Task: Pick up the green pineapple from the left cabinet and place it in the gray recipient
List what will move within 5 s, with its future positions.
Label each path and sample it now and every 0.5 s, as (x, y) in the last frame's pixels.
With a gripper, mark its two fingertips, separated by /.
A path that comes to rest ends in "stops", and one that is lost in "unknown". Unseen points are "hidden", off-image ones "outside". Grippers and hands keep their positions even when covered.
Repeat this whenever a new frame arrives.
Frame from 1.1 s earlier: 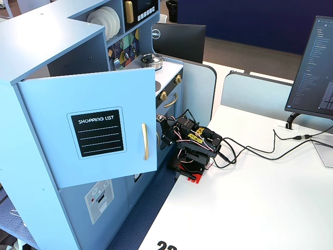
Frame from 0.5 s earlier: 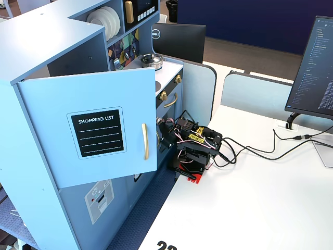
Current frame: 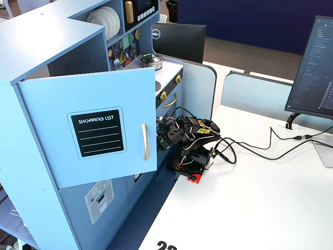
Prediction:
black robot gripper: (151, 153)/(150, 151) (142, 143)/(141, 141) (136, 137)/(136, 133) (132, 136)/(132, 129) (128, 137)/(128, 128) (125, 139)/(124, 129) (122, 138)/(121, 130) (119, 137)/(119, 131) (116, 137)/(116, 132) (123, 127)/(123, 123) (133, 115)/(133, 111)

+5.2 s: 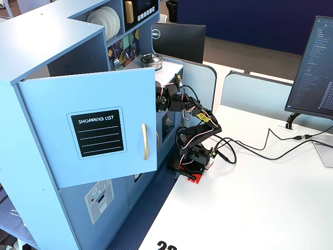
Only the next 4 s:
black robot gripper: (137, 110)/(137, 106) (133, 104)/(134, 99) (129, 99)/(131, 92) (128, 96)/(130, 89) (140, 106)/(139, 100) (148, 123)/(146, 119) (154, 144)/(152, 143) (160, 152)/(159, 150) (159, 153)/(158, 151)

